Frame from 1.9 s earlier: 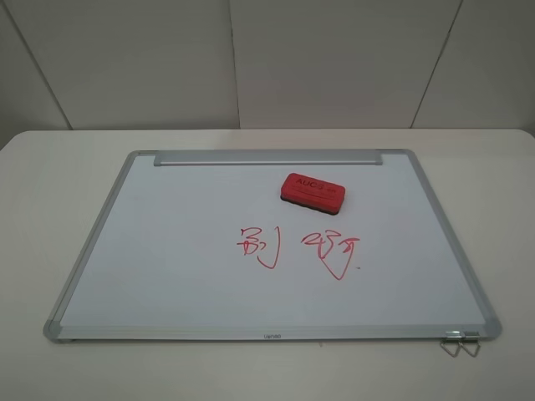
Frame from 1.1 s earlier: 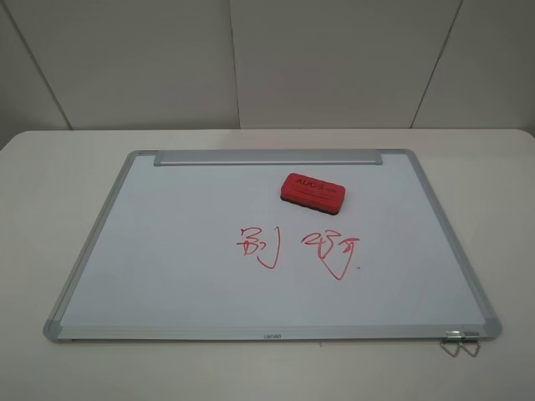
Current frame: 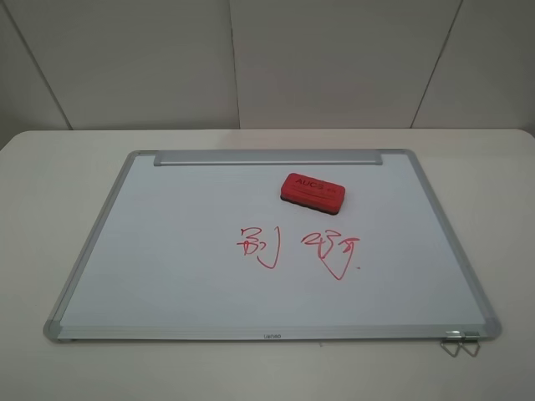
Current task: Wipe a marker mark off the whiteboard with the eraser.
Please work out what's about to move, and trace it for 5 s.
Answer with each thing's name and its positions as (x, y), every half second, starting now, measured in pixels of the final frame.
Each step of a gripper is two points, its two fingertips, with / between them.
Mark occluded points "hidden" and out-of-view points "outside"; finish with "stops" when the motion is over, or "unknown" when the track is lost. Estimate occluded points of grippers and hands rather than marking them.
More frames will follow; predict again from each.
red whiteboard eraser: (313, 194) (313, 194) (313, 194) (313, 194) (313, 194) (313, 194) (307, 190) (298, 185) (285, 192) (271, 205) (269, 210)
black robot gripper: outside (442, 182)/(487, 188) (392, 190)/(426, 183) (343, 198)/(365, 178) (305, 205)/(318, 175) (304, 209)/(317, 180) (299, 205)/(311, 178) (290, 197)/(302, 172) (277, 204)/(289, 179) (262, 219)/(272, 193) (259, 225)/(270, 199)

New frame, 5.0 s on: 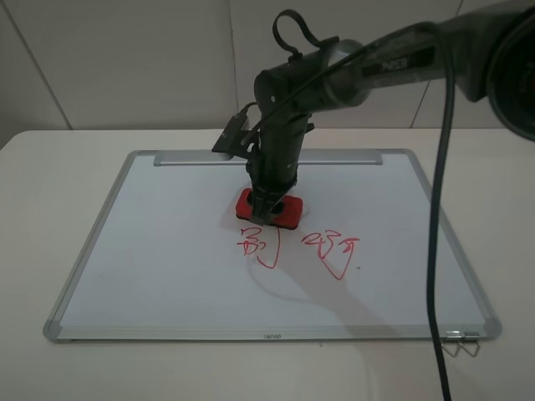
red whiteboard eraser: (269, 209) (261, 225) (253, 247) (247, 260) (251, 233) (259, 226) (257, 249) (245, 254) (233, 260) (249, 248) (312, 203)
black robot gripper: (259, 223)/(271, 197) (251, 242)/(262, 214) (242, 269)/(253, 237) (238, 286)/(247, 250) (237, 256)/(252, 223) (235, 244)/(258, 214) (231, 268)/(255, 237) (220, 278)/(244, 244) (208, 288)/(232, 251) (227, 275)/(248, 239) (292, 216)/(317, 192)

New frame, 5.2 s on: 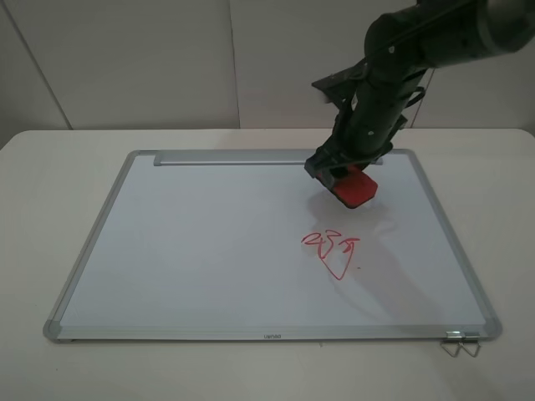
red whiteboard eraser: (345, 180) (407, 195) (416, 219) (424, 236) (429, 255) (429, 260) stops
black robot gripper: (325, 184)/(354, 166) (392, 193)/(425, 187) (399, 218)/(435, 211) (406, 235)/(442, 229) (409, 250)/(453, 247) (415, 231)/(474, 228) (473, 164)/(512, 160) outside outside outside outside

